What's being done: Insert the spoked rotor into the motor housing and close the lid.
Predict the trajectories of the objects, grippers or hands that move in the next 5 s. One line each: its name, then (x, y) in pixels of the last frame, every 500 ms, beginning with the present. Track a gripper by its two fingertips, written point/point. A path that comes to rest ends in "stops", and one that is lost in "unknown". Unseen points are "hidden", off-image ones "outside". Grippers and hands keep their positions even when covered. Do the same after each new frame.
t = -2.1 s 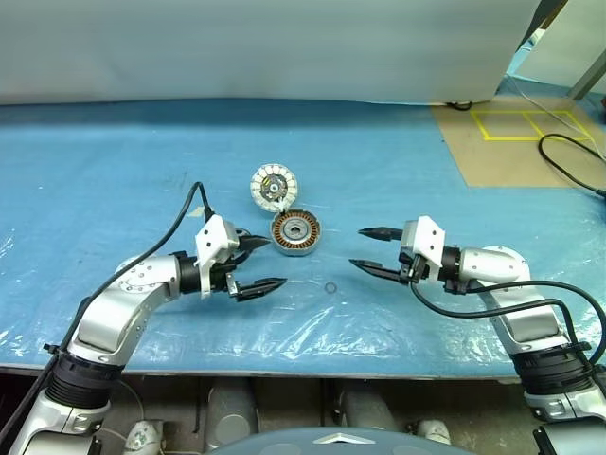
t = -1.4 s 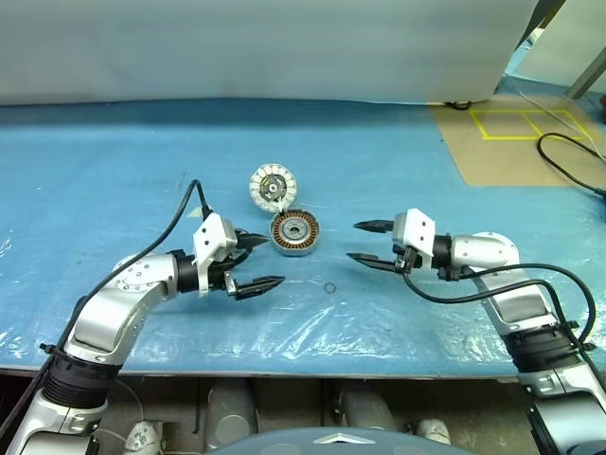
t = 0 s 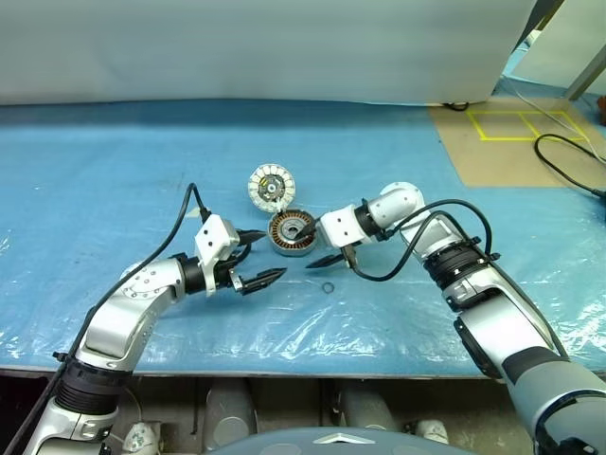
motor housing with copper windings: (293, 232) (293, 232) (294, 232) (294, 232) (294, 232) (288, 235) (289, 243) (289, 251) (290, 259) stops
white round lid with circuit board: (272, 188) (272, 188) (272, 188) (272, 188) (272, 188) (254, 196) (260, 201) (264, 206) (269, 211) stops
left gripper: (267, 233)/(287, 269) (270, 232)/(290, 268) (275, 233)/(295, 269) (276, 235)/(297, 269) (277, 236)/(298, 270) (277, 236)/(299, 270) (279, 238)/(299, 273) (280, 241)/(299, 277) (281, 244)/(298, 282) stops
right gripper: (294, 238)/(306, 267) (294, 239)/(304, 267) (292, 223)/(311, 248) (294, 240)/(312, 264) (297, 242)/(311, 261) (299, 245)/(305, 254) (298, 252)/(304, 261) (297, 260)/(302, 269) (295, 269)/(300, 278) (292, 273)/(298, 282) (291, 273)/(297, 283)

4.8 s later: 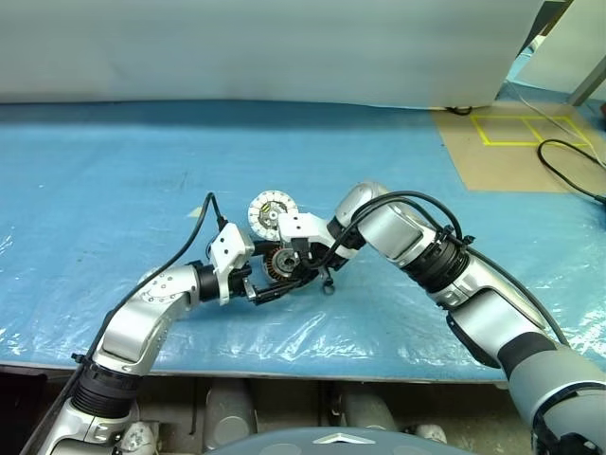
small thin ring washer: (328, 289) (328, 289) (328, 289) (332, 291) (332, 291) (332, 291) (332, 291) (332, 291) (331, 279) (327, 258) (324, 237)
left gripper: (282, 245)/(300, 282) (283, 247)/(303, 286) (282, 237)/(303, 277) (261, 241)/(280, 280) (257, 248)/(275, 289) (261, 251)/(279, 292) (262, 256)/(281, 296) (263, 255)/(283, 295) (262, 251)/(282, 291) (261, 245)/(279, 285) (259, 239)/(277, 279)
right gripper: (291, 275)/(296, 284) (292, 271)/(297, 282) (289, 268)/(294, 282) (315, 243)/(318, 260) (348, 234)/(347, 250) (349, 257)/(343, 284) (334, 270)/(329, 310) (329, 267)/(324, 307) (326, 258)/(322, 293) (324, 244)/(321, 269) (321, 229)/(320, 244)

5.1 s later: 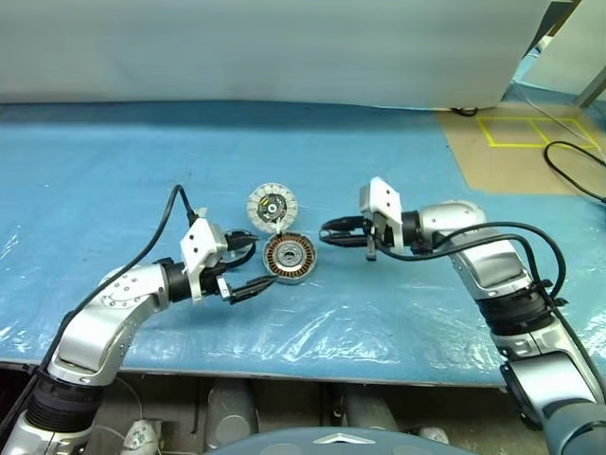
small thin ring washer: (324, 233) (306, 238) (291, 251) stops
left gripper: (259, 238)/(276, 278) (253, 238)/(272, 277) (251, 241)/(271, 280) (253, 239)/(273, 278) (254, 239)/(274, 278) (254, 239)/(274, 277) (255, 238)/(275, 276) (259, 238)/(279, 277) (260, 238)/(280, 277) (256, 236)/(276, 275) (238, 230)/(258, 266)
right gripper: (321, 227)/(320, 239) (304, 231)/(304, 244) (287, 245)/(289, 257) (286, 245)/(286, 256) (286, 246)/(286, 257) (286, 248)/(286, 259) (286, 246)/(286, 258) (289, 244)/(288, 257) (290, 239)/(290, 257) (282, 237)/(283, 246) (277, 238)/(278, 242)

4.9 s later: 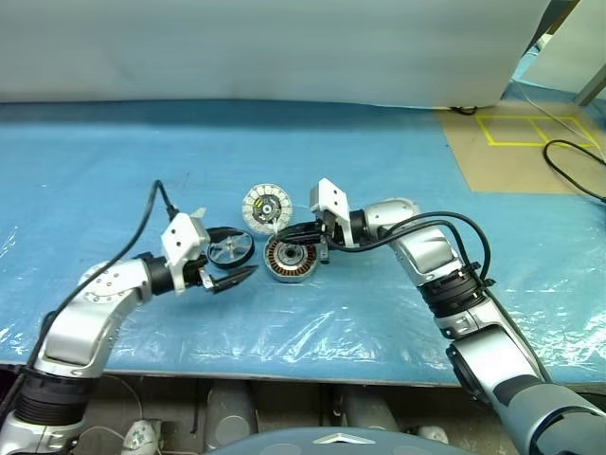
left gripper: (239, 230)/(259, 266) (234, 229)/(255, 264) (234, 229)/(255, 264) (214, 232)/(237, 259) (194, 235)/(219, 254) (206, 195)/(225, 224) (230, 210)/(232, 243) (236, 218)/(228, 254) (239, 225)/(229, 261) (243, 231)/(230, 268) (244, 235)/(234, 273)
right gripper: (276, 235)/(276, 239) (283, 249)/(284, 254) (283, 250)/(284, 255) (293, 244)/(294, 248) (302, 237)/(303, 241) (304, 236)/(305, 240) (308, 244)/(308, 249) (311, 247)/(312, 251) stops

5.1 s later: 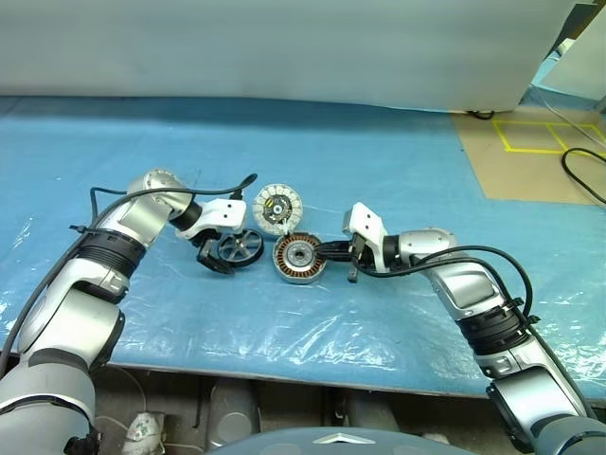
white round lid with circuit board: (277, 209) (279, 209) (279, 209) (279, 209) (279, 209) (288, 205) (290, 204) (282, 207) stops
spoked rotor with black rim: (241, 247) (242, 246) (239, 246) (239, 246) (239, 246) (239, 246) (239, 246) (240, 247) (240, 249) (253, 239) (281, 245)
left gripper: (244, 236)/(234, 273) (243, 226)/(234, 263) (245, 230)/(235, 261) (243, 231)/(234, 258) (241, 232)/(232, 255) (245, 234)/(236, 258) (242, 233)/(237, 254) (241, 234)/(238, 254) (241, 235)/(238, 255) (250, 224)/(250, 246) (276, 229)/(278, 251)
right gripper: (313, 247)/(314, 252) (313, 248)/(314, 253) (313, 249)/(314, 254) (313, 250)/(314, 254) (313, 250)/(314, 255) (316, 252)/(317, 257) (316, 252)/(317, 257) (315, 235)/(316, 240) (316, 214)/(317, 218) (337, 216)/(337, 220) (337, 224)/(338, 227)

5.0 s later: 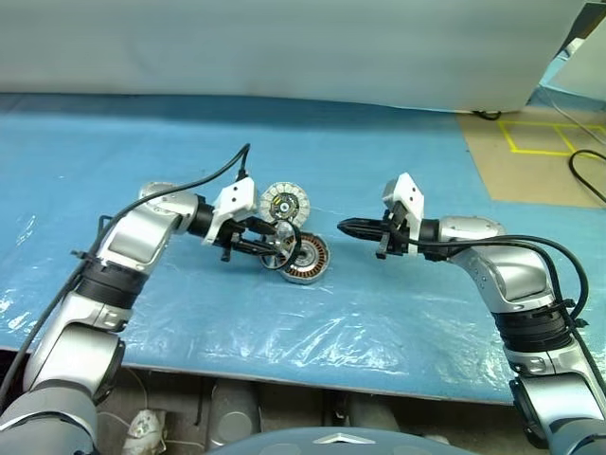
spoked rotor with black rim: (281, 245) (295, 248) (304, 249) (308, 249) (307, 253) (306, 253) (305, 253) (301, 253) stops
left gripper: (276, 229)/(278, 251) (291, 233)/(293, 254) (299, 234)/(301, 257) (301, 232)/(300, 260) (298, 220)/(300, 250) (269, 203)/(275, 236) (249, 218)/(261, 248) (251, 230)/(263, 260) (256, 244)/(268, 276) (265, 248)/(277, 284) (269, 250)/(279, 285)
right gripper: (337, 224)/(338, 227) (339, 229)/(340, 232) (338, 233)/(339, 236) (339, 236)/(340, 240) (333, 236)/(334, 240) (306, 235)/(306, 239) (295, 247)/(296, 251) (311, 257)/(312, 261) (324, 268)/(333, 281) (311, 249)/(336, 285) (311, 264)/(323, 286)

